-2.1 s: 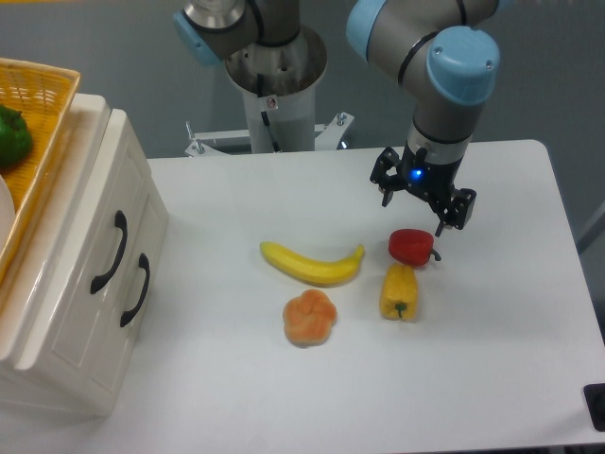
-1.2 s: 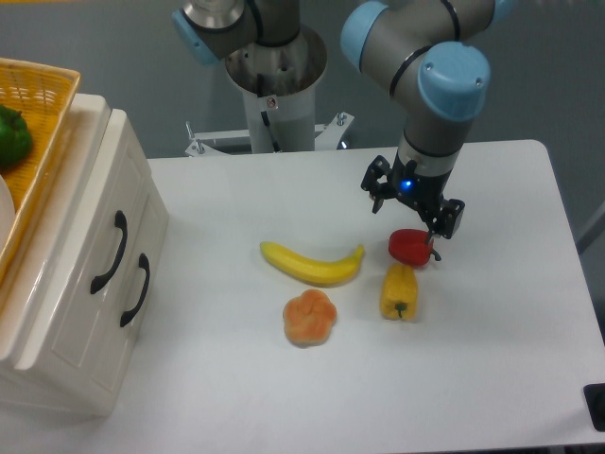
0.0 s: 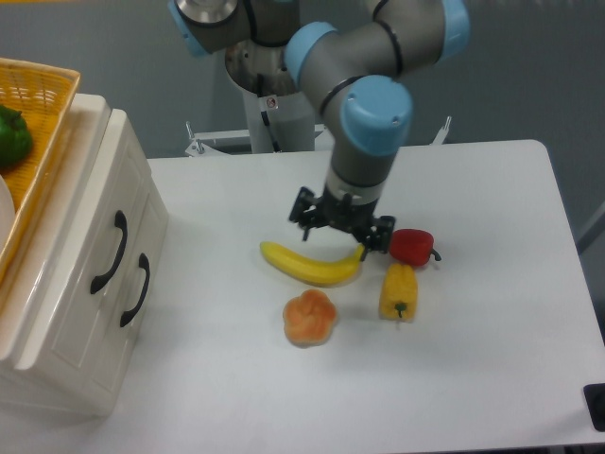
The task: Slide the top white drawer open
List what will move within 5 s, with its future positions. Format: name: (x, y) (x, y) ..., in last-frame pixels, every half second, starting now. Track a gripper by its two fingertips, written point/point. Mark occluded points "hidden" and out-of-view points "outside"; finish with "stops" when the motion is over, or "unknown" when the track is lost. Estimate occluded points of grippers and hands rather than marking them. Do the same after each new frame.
gripper: (362, 254)/(310, 235) (314, 267)/(259, 256) (267, 264)/(212, 254) (237, 262)/(181, 251) (210, 261)/(152, 248) (188, 264)/(130, 249) (180, 262)/(122, 247) (175, 262)/(117, 247) stops

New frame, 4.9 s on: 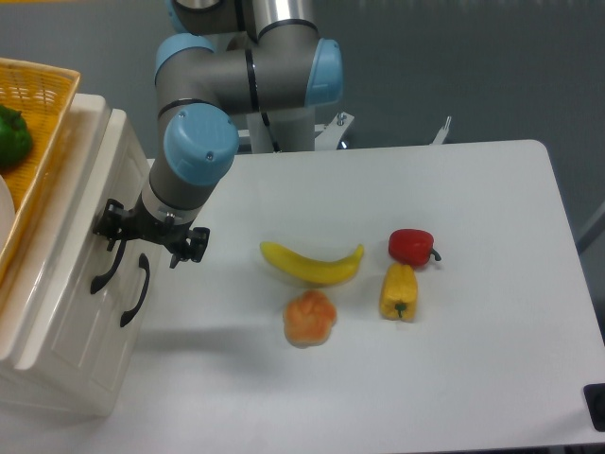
white drawer with black handle: (26, 245) (26, 245) (26, 245) (26, 245) (27, 245) (31, 245) (40, 247) (51, 248) (73, 252) (91, 253) (104, 256)
gripper: (171, 261)/(114, 245) (171, 263)/(114, 247) (173, 265)/(116, 249) (178, 265)/(121, 250) (176, 266)/(120, 250) (182, 266)/(125, 251) (188, 266)/(132, 251) (200, 267)/(143, 253) (225, 270)/(167, 259) (241, 271)/(184, 260) (253, 271)/(197, 262)

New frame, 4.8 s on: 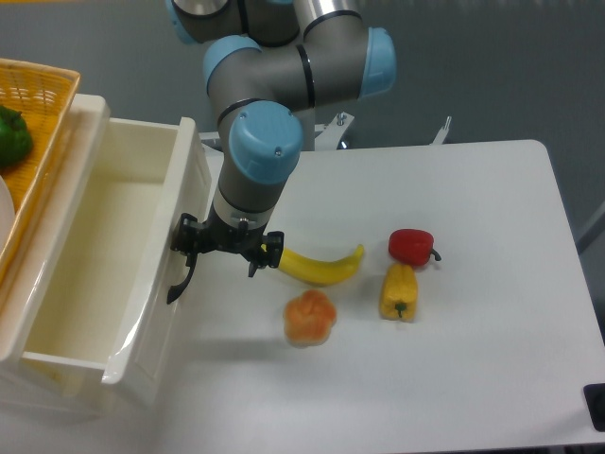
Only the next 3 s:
white drawer with black handle: (99, 255) (111, 257) (119, 259) (122, 260) stops
gripper: (250, 271)/(193, 261) (259, 272)/(203, 263) (271, 273)/(214, 264) (271, 275)/(215, 265) (270, 275)/(214, 266) (281, 276)/(224, 267) (312, 284)/(255, 268)

